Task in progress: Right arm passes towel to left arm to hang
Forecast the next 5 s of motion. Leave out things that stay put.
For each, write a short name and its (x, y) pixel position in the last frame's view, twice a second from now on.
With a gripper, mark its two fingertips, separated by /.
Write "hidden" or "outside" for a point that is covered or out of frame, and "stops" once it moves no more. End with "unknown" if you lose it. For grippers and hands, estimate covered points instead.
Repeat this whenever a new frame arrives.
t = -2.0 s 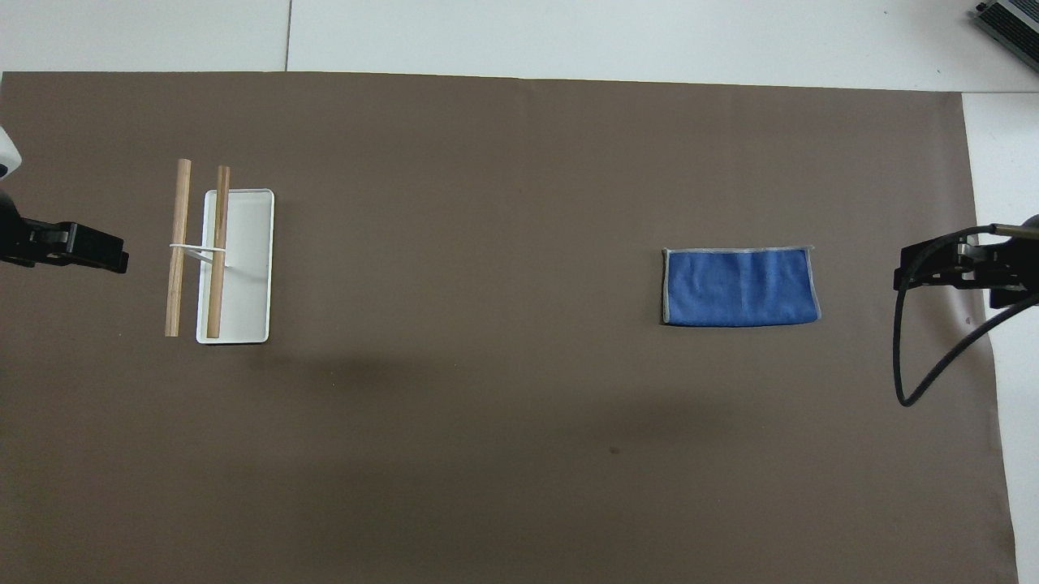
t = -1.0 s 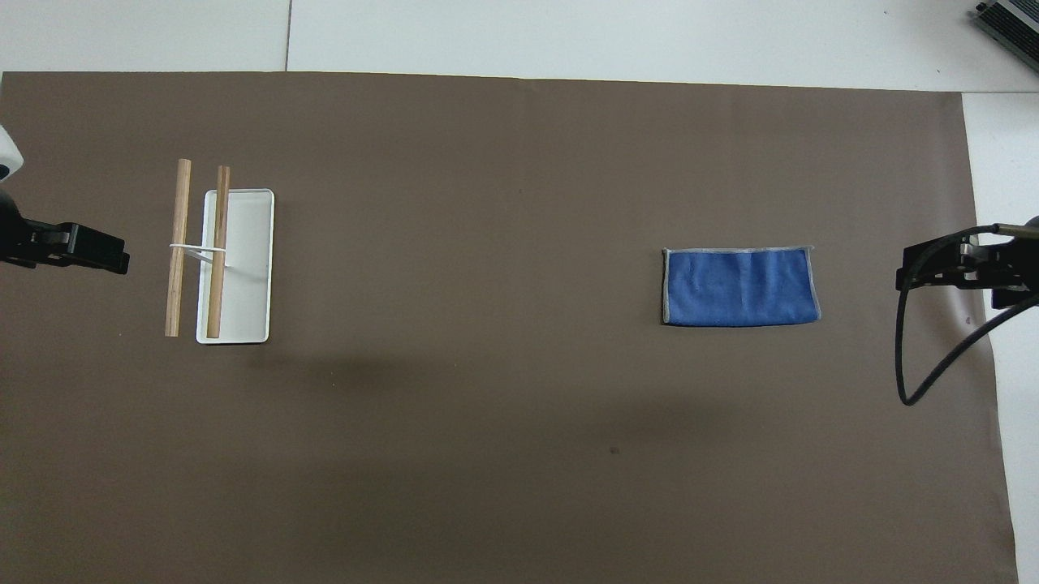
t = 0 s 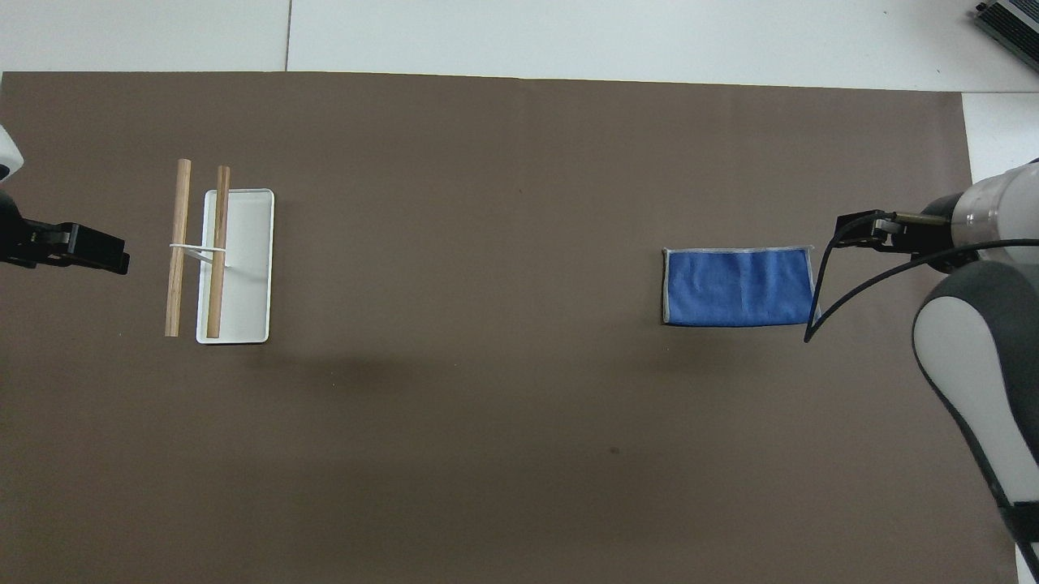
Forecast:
blue towel: (740, 287) (740, 287) (740, 287) (741, 287) (742, 285) (737, 279) (695, 252) (617, 225) (549, 225) (507, 240) (479, 247)
robot's left gripper: (119, 263)/(34, 258) (119, 263)/(34, 258) (119, 263)/(34, 258) (121, 264)/(35, 259) (122, 267)/(36, 262) (122, 267)/(36, 262) (121, 266)/(36, 261) (129, 256)/(46, 257) (202, 232)/(127, 256) (295, 200)/(250, 258) (377, 189)/(360, 260)
robot's right gripper: (912, 254)/(839, 239) (856, 245)/(792, 235) (795, 251)/(739, 247) (778, 276)/(724, 276) (763, 275)/(737, 275) (751, 269)/(747, 269) (716, 240)/(711, 239) (642, 212)/(637, 209) (568, 205)/(565, 200) (527, 214)/(523, 208) (501, 220)/(498, 214)

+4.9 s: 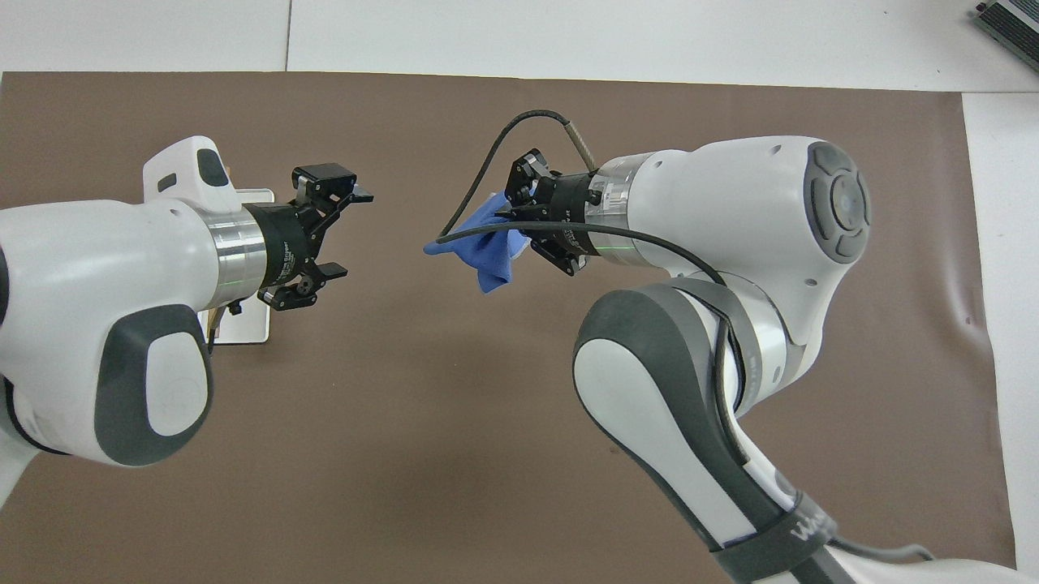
blue towel: (484, 243) (464, 257) (457, 269) (458, 269) (458, 269) (458, 269) (457, 269) (456, 267) (456, 266) (438, 266) (395, 251)
robot's left gripper: (363, 195)/(340, 264) (398, 172)/(401, 246) (401, 174)/(415, 247) (404, 201)/(412, 273) (412, 238)/(412, 309) (413, 240)/(415, 312) (402, 195)/(420, 268) (410, 200)/(424, 254) (430, 230)/(431, 235) (411, 222)/(411, 224) (376, 206)/(376, 207)
robot's right gripper: (506, 218)/(503, 212) (482, 232)/(479, 227) (473, 244)/(470, 239) (476, 240)/(473, 234) (476, 240)/(473, 234) (476, 240)/(473, 234) (476, 240)/(473, 234) (476, 240)/(473, 234) (476, 240)/(473, 234) (488, 259)/(465, 215) (564, 266)/(519, 204)

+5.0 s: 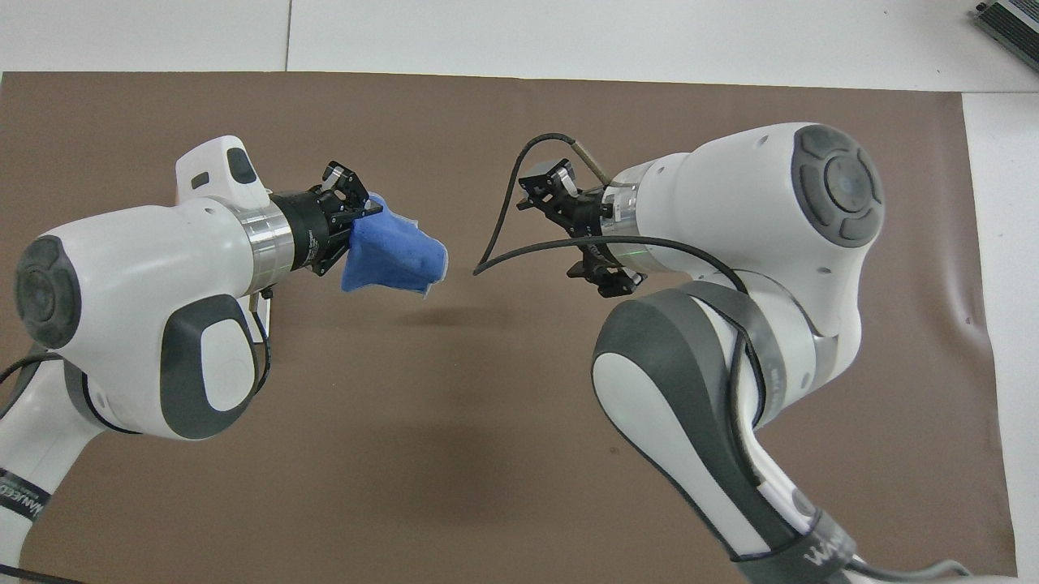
blue towel: (391, 250) (285, 217) (200, 213) (188, 216) (179, 214) (210, 217) stops
robot's left gripper: (371, 203)/(371, 205) (242, 172)/(242, 173) (147, 171)/(147, 173) (119, 200)/(119, 202) (97, 208)/(97, 209) (157, 240)/(157, 242) (144, 232)/(149, 254) (108, 223)/(124, 279) (27, 184)/(42, 251) outside (36, 210)/outside
robot's right gripper: (575, 266)/(530, 204) (727, 263)/(673, 208) (838, 252)/(766, 220) (869, 242)/(789, 221) (880, 235)/(798, 220) (891, 229)/(808, 224) (898, 229)/(814, 222) (920, 247)/(831, 237) (935, 252)/(843, 241) (948, 261)/(854, 249) (973, 277)/(878, 261)

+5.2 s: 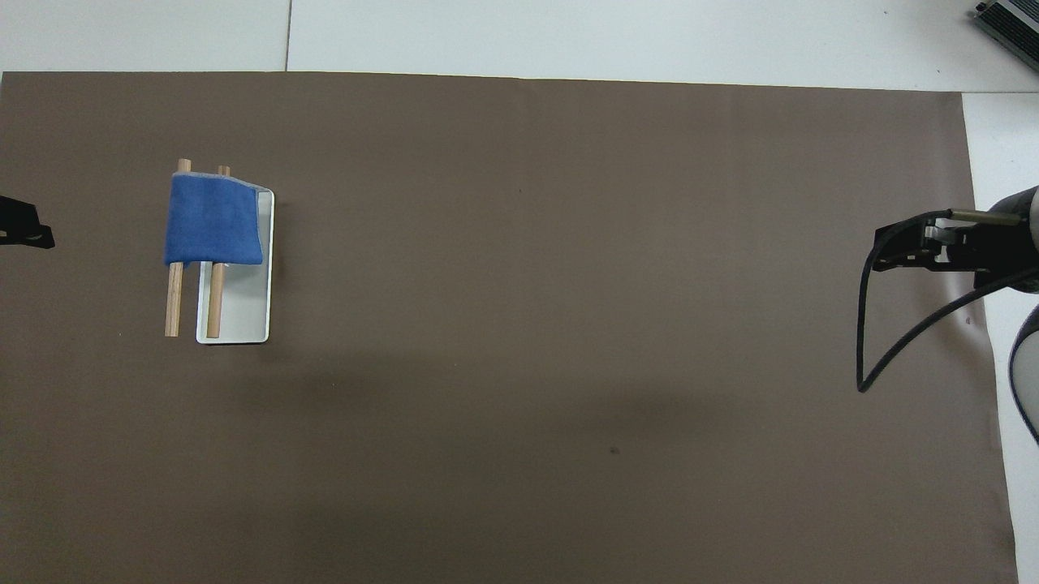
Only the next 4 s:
robot's left gripper: (42, 236)/outside (73, 250)/outside (130, 253)/(52, 250) (209, 260)/(132, 257) (144, 250)/(66, 253) (96, 246)/(17, 250) (109, 247)/(30, 250) (121, 247)/(29, 249) (121, 248)/(30, 250)

